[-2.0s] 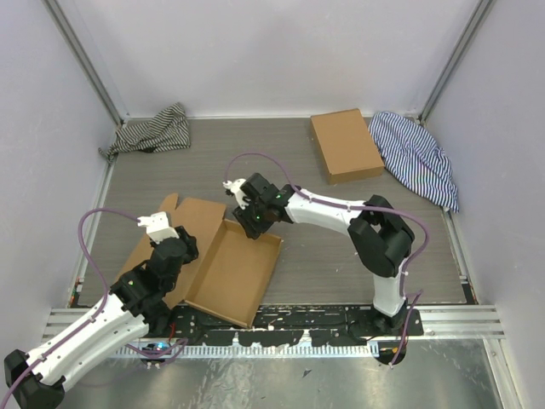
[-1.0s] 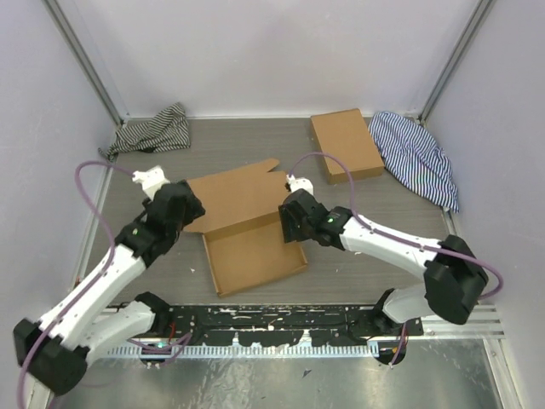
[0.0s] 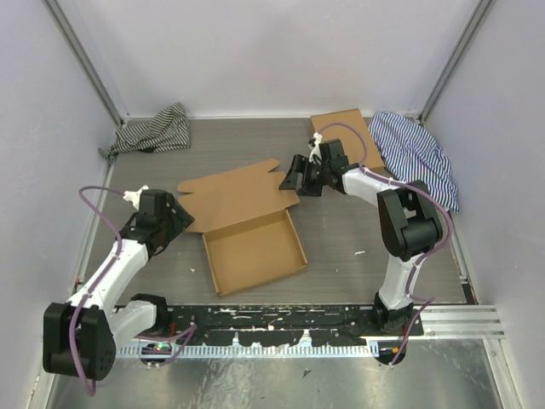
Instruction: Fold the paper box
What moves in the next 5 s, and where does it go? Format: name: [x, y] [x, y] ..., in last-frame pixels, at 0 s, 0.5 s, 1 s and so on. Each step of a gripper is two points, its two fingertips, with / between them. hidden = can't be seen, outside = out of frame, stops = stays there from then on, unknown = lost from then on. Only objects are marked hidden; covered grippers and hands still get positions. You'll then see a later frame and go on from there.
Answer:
brown cardboard box with lid: [245, 226] [245, 226] [245, 226] [246, 226] [251, 226] [252, 225] [254, 228] [253, 226] [257, 220] stops
robot's left gripper: [175, 232]/[191, 218] [177, 225]/[194, 212] [179, 213]/[193, 202] [181, 212]/[195, 201] [192, 201]/[193, 200] [196, 192]/[196, 192] [198, 194]/[198, 194] [198, 192]/[198, 192] [190, 192]/[199, 191] [178, 184]/[193, 181] [188, 183]/[204, 182]
robot's right gripper: [280, 188]/[297, 193] [281, 188]/[290, 191] [280, 186]/[286, 188] [277, 187]/[283, 188] [280, 188]/[287, 189] [284, 189]/[292, 189] [289, 189]/[299, 188] [294, 179]/[296, 179] [302, 171]/[302, 171] [306, 173]/[307, 173] [306, 177]/[306, 177]

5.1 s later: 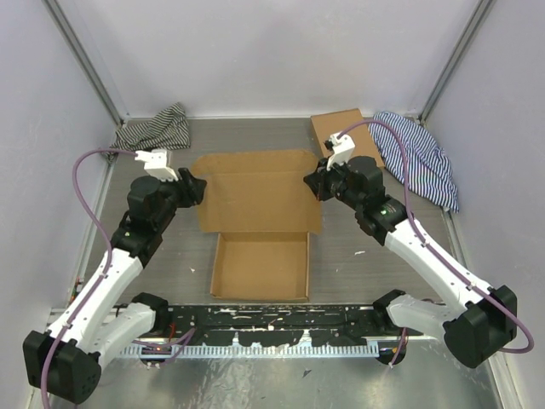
brown cardboard box with lid: [259, 222] [259, 224] [259, 227] [257, 229] [253, 222] [254, 213] [251, 210] [250, 219] [250, 229] [250, 236] [249, 244]
robot's left gripper: [189, 181]/[204, 180] [194, 181]/[204, 181] [204, 188]/[207, 188] [207, 188]/[207, 188] [203, 184]/[203, 184] [207, 177]/[207, 177] [204, 164]/[204, 164] [203, 187]/[203, 187] [203, 199]/[203, 199] [202, 210]/[202, 210] [203, 234]/[203, 234]
robot's right gripper: [305, 178]/[306, 178] [305, 182]/[306, 181] [304, 180]/[304, 180] [304, 183]/[305, 183] [301, 181]/[302, 181] [303, 172]/[303, 172] [301, 168]/[302, 168] [298, 178]/[298, 178] [299, 195]/[299, 195] [296, 215]/[297, 215] [295, 241]/[296, 240]

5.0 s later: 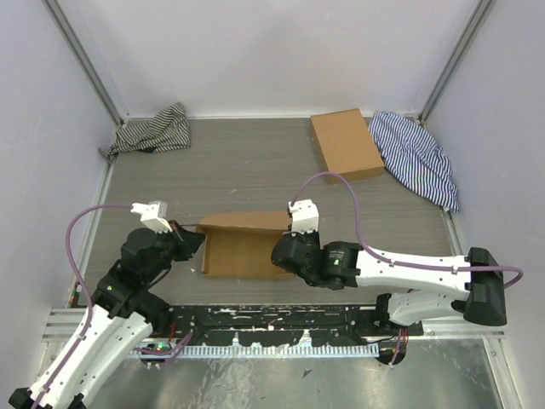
brown cardboard box with lid: [249, 245] [244, 239] [244, 226] [242, 224] [249, 245] [248, 237] [248, 234] [250, 236] [252, 238] stops
robot's left gripper: [203, 235]/[203, 235] [201, 218]/[201, 218] [198, 210]/[198, 210] [197, 203]/[197, 203] [200, 225]/[201, 225] [199, 237]/[205, 236] [206, 247]/[211, 247] [212, 231]/[215, 231] [216, 245]/[220, 244] [217, 240]/[222, 239] [199, 231]/[212, 228]
robot's right gripper: [295, 241]/[296, 241] [295, 236]/[296, 236] [297, 220]/[298, 220] [300, 211]/[301, 211] [298, 222]/[300, 222] [291, 249]/[306, 247] [280, 273]/[299, 263] [291, 237]/[291, 237] [288, 242]/[288, 242] [291, 235]/[291, 235] [294, 226]/[315, 225]

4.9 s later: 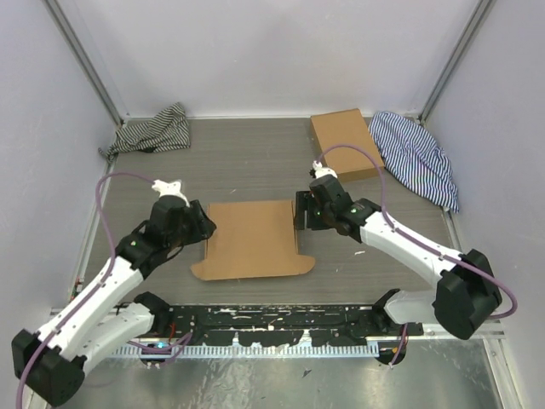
brown cardboard box with lid: [252, 240] [252, 240] [252, 233] [250, 212] stops
robot's left gripper: [201, 228]/[214, 225] [197, 245]/[211, 241] [207, 236]/[220, 232] [209, 212]/[222, 209] [202, 202]/[224, 199] [193, 227]/[217, 223] [202, 232]/[223, 229] [208, 235]/[227, 233] [211, 236]/[229, 234] [196, 237]/[219, 233] [200, 237]/[222, 235]
robot's right gripper: [294, 223]/[315, 221] [286, 234]/[306, 232] [279, 232]/[294, 231] [275, 199]/[288, 200] [274, 196]/[296, 196] [285, 214]/[311, 213] [282, 227]/[307, 223] [278, 237]/[303, 230] stops

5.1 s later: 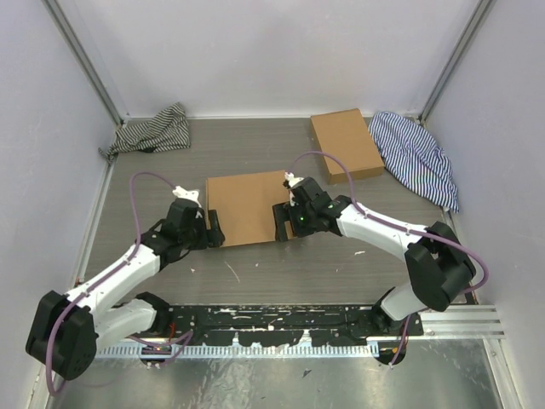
robot's left gripper: [201, 239]/[223, 237] [207, 240]/[227, 238] [205, 243]/[224, 241] stops

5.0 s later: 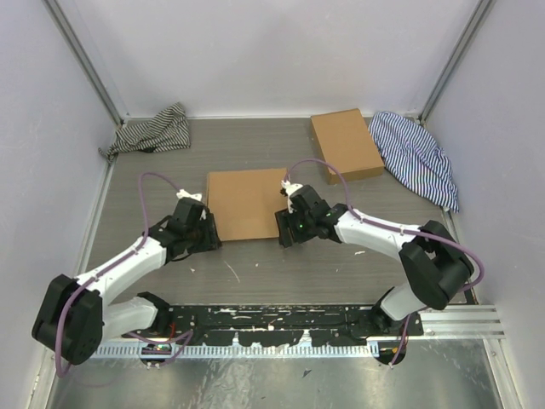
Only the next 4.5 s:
robot's left gripper: [207, 245]/[220, 243] [206, 241]/[212, 240] [225, 232]/[230, 231] [256, 227]/[260, 227] [265, 232]/[270, 233] [265, 236]/[268, 236] [269, 237]/[269, 237] [274, 236]/[275, 236] [267, 236]/[272, 237] [249, 244]/[254, 245]
robot's right gripper: [281, 242]/[297, 235] [269, 198]/[275, 196] [273, 173]/[277, 173] [271, 157]/[275, 157] [271, 166]/[275, 166] [267, 174]/[270, 173] [268, 180]/[271, 179] [258, 181]/[261, 180] [270, 183]/[275, 182] [256, 175]/[263, 173]

